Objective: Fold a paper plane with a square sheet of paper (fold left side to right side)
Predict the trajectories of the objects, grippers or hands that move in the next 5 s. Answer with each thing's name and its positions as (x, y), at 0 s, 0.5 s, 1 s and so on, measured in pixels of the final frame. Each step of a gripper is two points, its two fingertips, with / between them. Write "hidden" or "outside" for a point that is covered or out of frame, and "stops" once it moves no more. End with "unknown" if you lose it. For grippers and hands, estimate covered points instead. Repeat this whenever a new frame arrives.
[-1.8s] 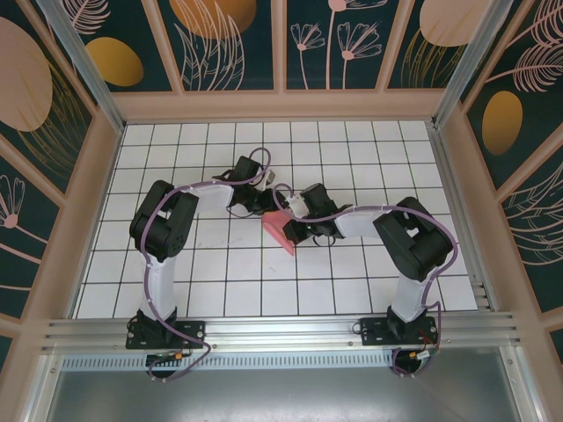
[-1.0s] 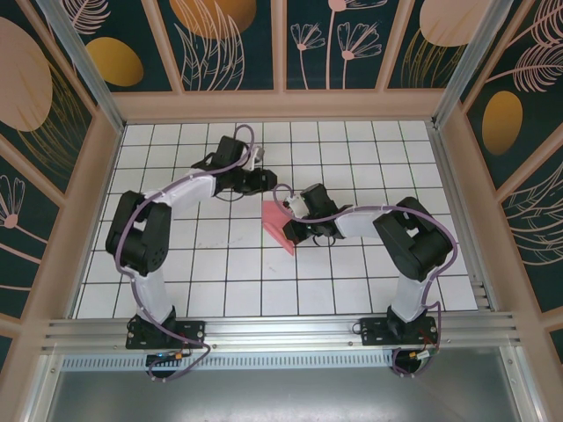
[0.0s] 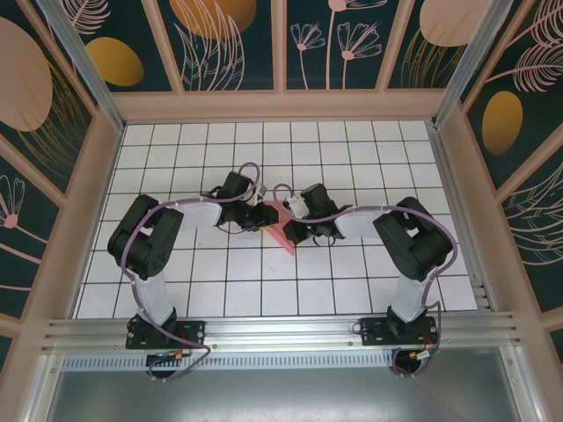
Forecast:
robot's right gripper: (285, 233)/(285, 232) (285, 233)/(285, 232) (288, 225)/(292, 223) (278, 243)/(282, 241) (280, 252)/(283, 250) (281, 253)/(284, 251) (283, 256)/(286, 255) (286, 257)/(289, 256) (278, 246)/(280, 245) (282, 249)/(283, 249) (287, 254)/(288, 254)

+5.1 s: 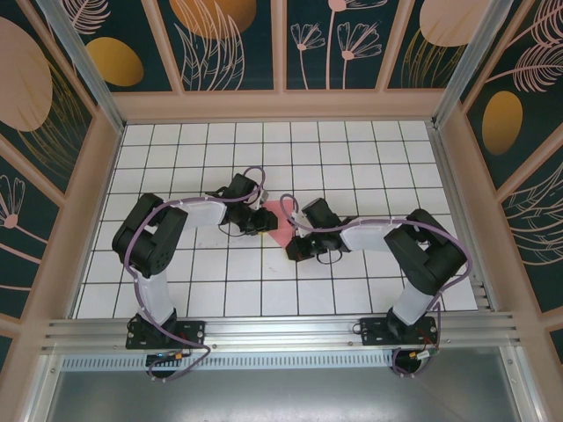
robot's left gripper: (270, 230)/(276, 229) (270, 230)/(276, 228) (270, 229)/(276, 228) (265, 224)/(273, 222) (275, 237)/(281, 235) (283, 243)/(289, 241) (282, 244)/(286, 243) (280, 241)/(285, 240) (272, 227)/(278, 225) (265, 218)/(272, 216) (244, 191)/(257, 187)

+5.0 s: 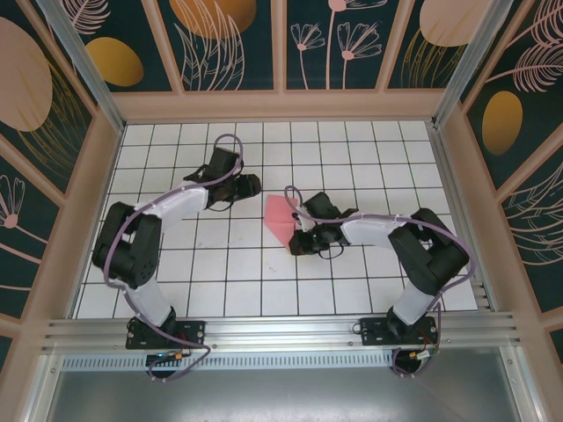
robot's left gripper: (244, 191)/(257, 187) (247, 219)/(260, 212) (255, 221)/(268, 214) (261, 223)/(274, 216) (266, 221)/(277, 216) (271, 219)/(277, 216) (275, 218)/(276, 217) (276, 215)/(277, 214) (276, 215)/(278, 214) (276, 216)/(278, 214) (267, 212)/(279, 207)
robot's right gripper: (291, 251)/(293, 251) (282, 221)/(286, 221) (286, 223)/(290, 223) (287, 224)/(291, 224) (289, 225)/(292, 225) (291, 225)/(294, 225) (294, 222)/(301, 221) (284, 240)/(297, 236) (287, 240)/(299, 236) (290, 241)/(296, 239) (291, 237)/(291, 237)

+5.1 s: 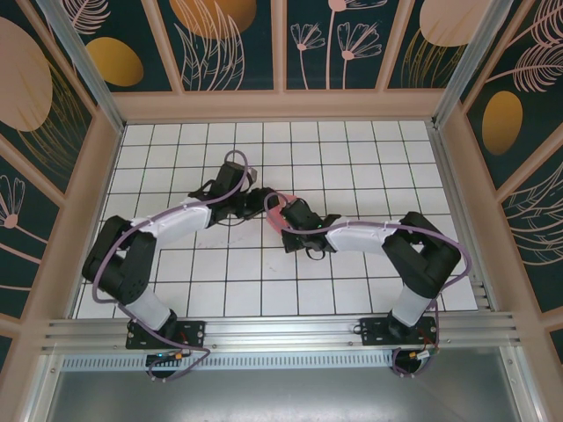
robot's left gripper: (265, 208)/(277, 202) (260, 213)/(269, 207) (274, 220)/(283, 214) stops
robot's right gripper: (290, 237)/(291, 237) (288, 237)/(288, 237) (288, 237)/(288, 237) (289, 238)/(289, 238) (287, 237)/(292, 237) (294, 217)/(300, 219) (289, 214)/(292, 215) (291, 217)/(291, 217) stops

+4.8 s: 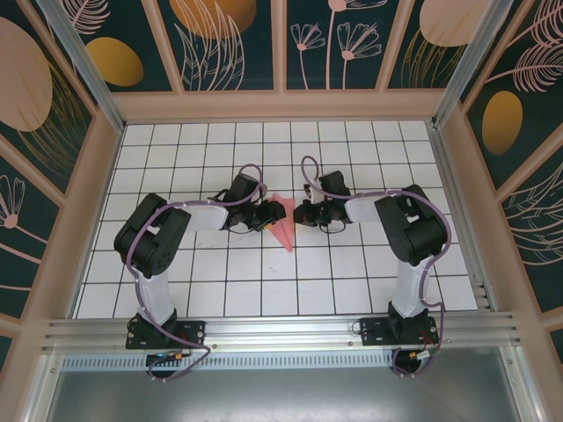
robot's left gripper: (275, 222)/(285, 216) (276, 215)/(285, 211) (283, 212)/(289, 208) (282, 217)/(289, 213) stops
robot's right gripper: (292, 220)/(293, 220) (292, 220)/(293, 220) (292, 220)/(293, 220) (292, 220)/(293, 220) (292, 212)/(297, 213) (282, 234)/(286, 234) (280, 229)/(284, 230) (282, 237)/(286, 237) (284, 240)/(287, 240) (284, 241)/(287, 241) (285, 244)/(288, 244)

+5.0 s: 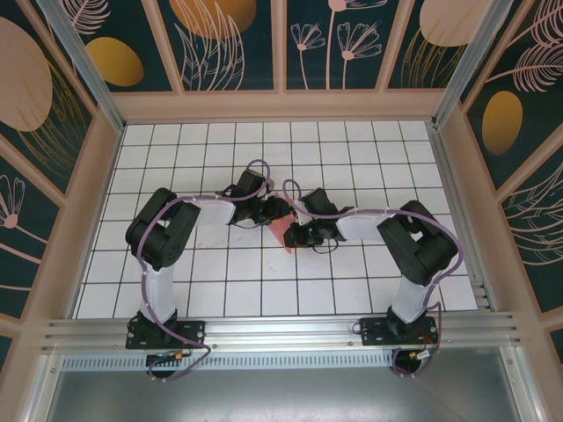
robot's left gripper: (282, 216)/(289, 213) (283, 217)/(289, 213) (283, 217)/(289, 213) (283, 217)/(289, 213) (283, 217)/(289, 213) (283, 217)/(289, 213) (282, 216)/(289, 213) (281, 211)/(289, 206) (270, 190)/(278, 185) (267, 195)/(274, 191) (281, 224)/(286, 221)
robot's right gripper: (285, 244)/(288, 244) (286, 246)/(288, 246) (288, 250)/(290, 250) (294, 254)/(297, 254) (285, 243)/(287, 243) (287, 246)/(290, 246) stops

